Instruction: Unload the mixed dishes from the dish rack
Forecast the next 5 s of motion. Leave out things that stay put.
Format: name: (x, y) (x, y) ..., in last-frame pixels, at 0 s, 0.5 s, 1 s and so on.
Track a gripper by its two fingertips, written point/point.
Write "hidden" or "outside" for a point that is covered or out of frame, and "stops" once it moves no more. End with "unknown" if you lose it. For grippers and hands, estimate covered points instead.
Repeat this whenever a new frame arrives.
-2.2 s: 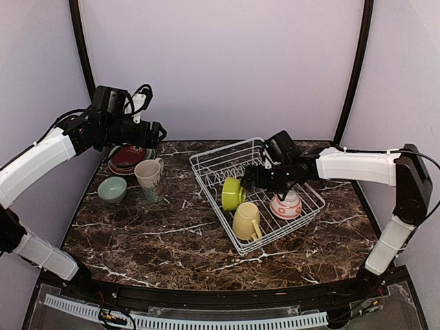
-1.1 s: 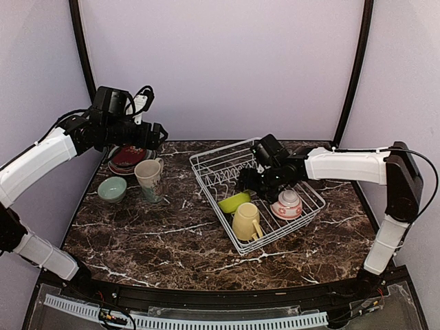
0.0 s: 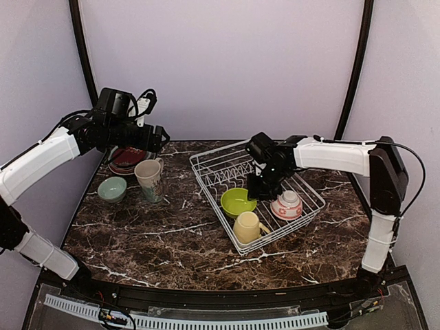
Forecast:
lime green bowl: (239, 203) (239, 200) (243, 189) (235, 181) (226, 174) (215, 178) (202, 188) (190, 193) (169, 201) (136, 208) (119, 187)
robot's left gripper: (147, 134)/(169, 139) (149, 136)/(170, 141) (150, 137)/(172, 143) (162, 139)/(182, 144) (196, 163)/(214, 169) (190, 169)/(203, 172) (184, 175)/(192, 177) (178, 185)/(181, 186) (156, 198)/(158, 198) (120, 212)/(121, 211) (92, 192)/(93, 192)
robot's right gripper: (249, 198)/(260, 198) (250, 200)/(251, 200) (258, 186)/(259, 186) (262, 167)/(263, 167) (241, 163)/(242, 163) (232, 170)/(232, 170) (218, 178)/(219, 178) (209, 185)/(209, 184) (190, 184)/(216, 176) (199, 185)/(228, 175) (208, 180)/(239, 171)

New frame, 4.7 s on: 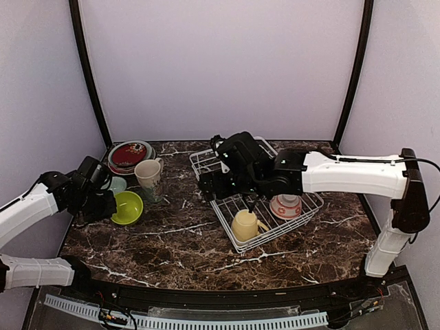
lime green bowl: (126, 208) (115, 176) (113, 175) (113, 183) (112, 187) (111, 187) (111, 187) (111, 187) (111, 187) (111, 187) hidden
yellow mug: (246, 225) (246, 225) (246, 225) (246, 225) (246, 225) (246, 225) (248, 225) (249, 225) (248, 220) (245, 210) (243, 191)
robot's left gripper: (110, 211)/(111, 211) (99, 180)/(100, 180) (100, 180)/(101, 180) (101, 186)/(102, 185) (95, 188)/(105, 184) (92, 174)/(107, 167) (97, 172)/(113, 166) (98, 172)/(114, 166) (100, 172)/(116, 166) (104, 153)/(118, 143) (163, 181)/(171, 171)
robot's right gripper: (200, 184)/(230, 175) (212, 180)/(243, 171) (225, 171)/(256, 164) (224, 171)/(254, 164) (226, 184)/(255, 174) (229, 213)/(256, 197) (239, 226)/(259, 211) (236, 229)/(260, 215) (240, 231)/(260, 220) (235, 213)/(255, 206) (233, 189)/(251, 189)

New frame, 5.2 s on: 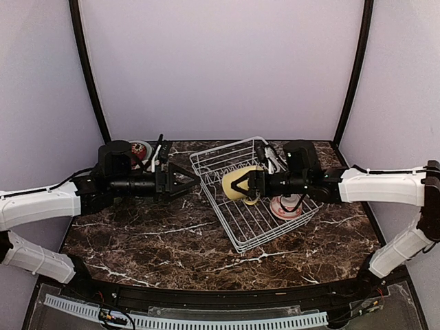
yellow mug: (243, 184) (240, 177) (234, 182) (218, 183) (163, 178) (120, 191) (121, 198) (126, 208) (129, 208) stops
robot's left gripper: (192, 189)/(199, 180) (225, 178)/(230, 168) (234, 173)/(234, 169) (226, 173)/(226, 172) (177, 173)/(179, 173) (127, 194)/(130, 194) (135, 204)/(138, 205) (138, 213)/(140, 213) (136, 211)/(142, 212) (130, 201)/(145, 203) (126, 184)/(145, 184)
robot's right gripper: (233, 185)/(248, 185) (233, 179)/(240, 179) (227, 182)/(228, 181) (232, 182)/(234, 179) (238, 180)/(248, 176) (234, 177)/(246, 174) (239, 173)/(251, 171) (240, 175)/(253, 173) (240, 176)/(254, 174) (241, 175)/(262, 171) (267, 196)/(293, 185)

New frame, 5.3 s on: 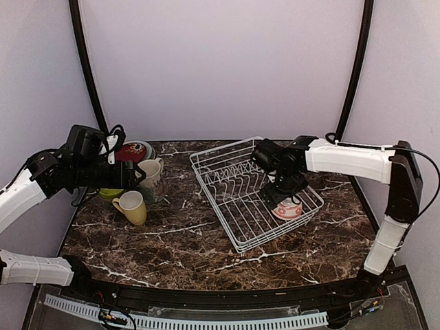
red and white patterned bowl: (286, 205) (286, 204) (285, 202) (285, 198) (285, 196) stops
white wire dish rack: (254, 192) (254, 192) (255, 192) (258, 191) (259, 190) (259, 190) (259, 190) (259, 190) (261, 189) stops
robot's left gripper: (126, 175)/(145, 175) (139, 188)/(157, 183) (161, 197)/(179, 192) stops
robot's right gripper: (272, 202)/(293, 188) (274, 212)/(294, 192) (273, 209)/(289, 191) (276, 204)/(287, 190) (276, 196)/(282, 190) (266, 186)/(270, 183) (268, 202)/(289, 184) (274, 206)/(290, 189) (275, 207)/(289, 187) (272, 202)/(287, 183) (271, 200)/(288, 178)

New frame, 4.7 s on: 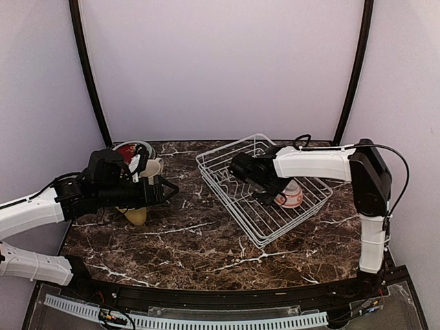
red and white patterned bowl: (287, 194) (287, 194) (287, 193) (286, 190) (281, 188) (275, 180) (265, 174) (251, 166) (247, 164) (225, 161) (125, 135)
robot's left gripper: (159, 195)/(178, 189) (159, 195)/(178, 190) (159, 195)/(178, 190) (159, 195)/(178, 190) (159, 195)/(178, 190) (163, 195)/(181, 189) (201, 186)/(216, 177) (230, 186)/(243, 176) (240, 179)/(243, 176) (218, 169)/(219, 168) (110, 144)/(112, 143)
robot's right gripper: (270, 197)/(287, 176) (274, 200)/(287, 182) (273, 200)/(287, 183) (276, 197)/(287, 182) (269, 192)/(283, 178) (264, 173)/(283, 167) (263, 165)/(275, 171) (259, 156)/(264, 166) (258, 155)/(260, 165) (263, 147)/(270, 155) (279, 149)/(294, 152)

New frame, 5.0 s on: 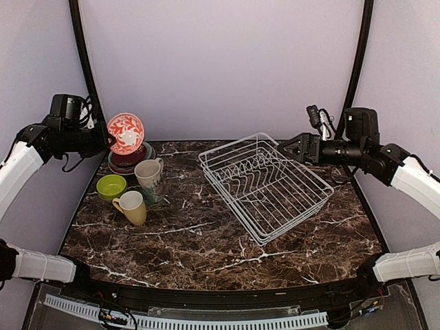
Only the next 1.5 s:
red and white patterned bowl: (126, 133) (118, 169) (112, 180) (109, 183)
robot's left gripper: (114, 141)/(116, 141) (104, 178)/(106, 178) (98, 184)/(101, 183) (87, 175)/(106, 167)
robot's right gripper: (279, 148)/(293, 152) (286, 152)/(302, 154) (289, 153)/(306, 155) (307, 141)/(328, 142)

